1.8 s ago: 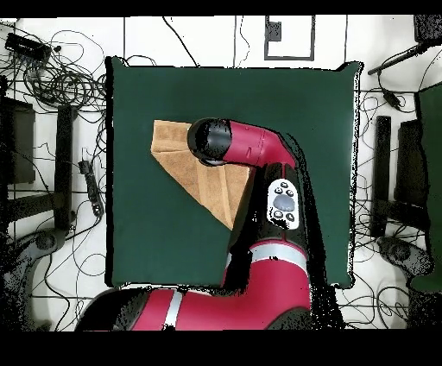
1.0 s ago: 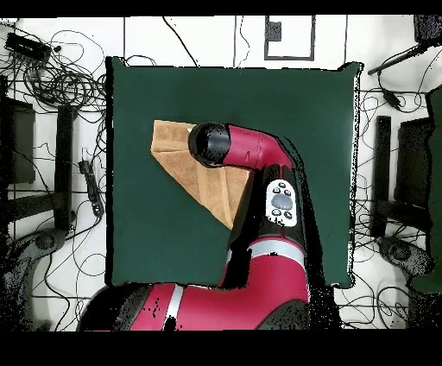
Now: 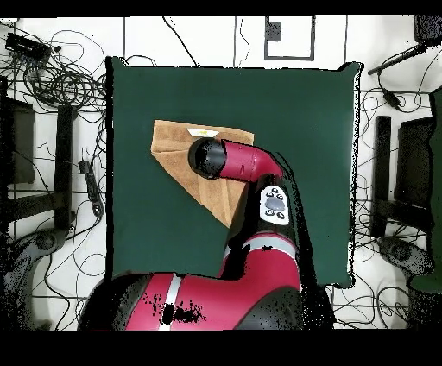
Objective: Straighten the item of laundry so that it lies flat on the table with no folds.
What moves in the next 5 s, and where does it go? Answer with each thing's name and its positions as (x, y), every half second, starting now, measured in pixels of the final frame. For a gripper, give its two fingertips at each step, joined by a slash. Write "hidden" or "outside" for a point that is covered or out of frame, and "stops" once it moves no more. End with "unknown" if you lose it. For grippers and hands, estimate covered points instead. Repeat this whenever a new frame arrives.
gripper: (212, 152)/(225, 152) (212, 152)/(225, 152) (212, 152)/(225, 152) (212, 152)/(225, 152) (212, 152)/(225, 152) (212, 152)/(225, 152) (212, 152)/(224, 152) (212, 152)/(224, 152) (212, 152)/(224, 152) (215, 152)/(215, 152) (215, 152)/(215, 152)

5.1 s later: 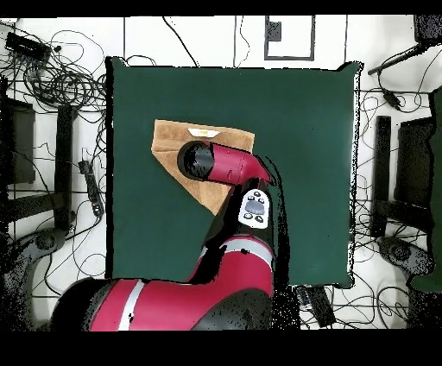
gripper: (215, 152)/(215, 152) (215, 152)/(215, 152) (215, 152)/(215, 152) (214, 156)/(214, 156) (211, 167)/(211, 167) (210, 170)/(210, 170) (207, 171)/(207, 171) (199, 177)/(199, 177) (195, 178)/(195, 178) (189, 183)/(189, 183) (181, 194)/(181, 194)

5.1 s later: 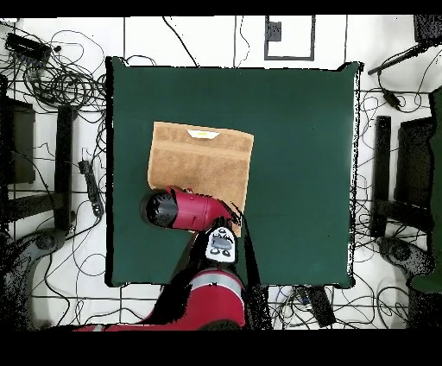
gripper: (181, 195)/(181, 195) (176, 198)/(176, 198) (168, 207)/(168, 207) (163, 212)/(163, 212) (164, 212)/(164, 212) (158, 214)/(158, 214) (155, 218)/(155, 218) (155, 218)/(155, 218) (154, 223)/(154, 223) (154, 229)/(154, 229) (153, 232)/(153, 232)

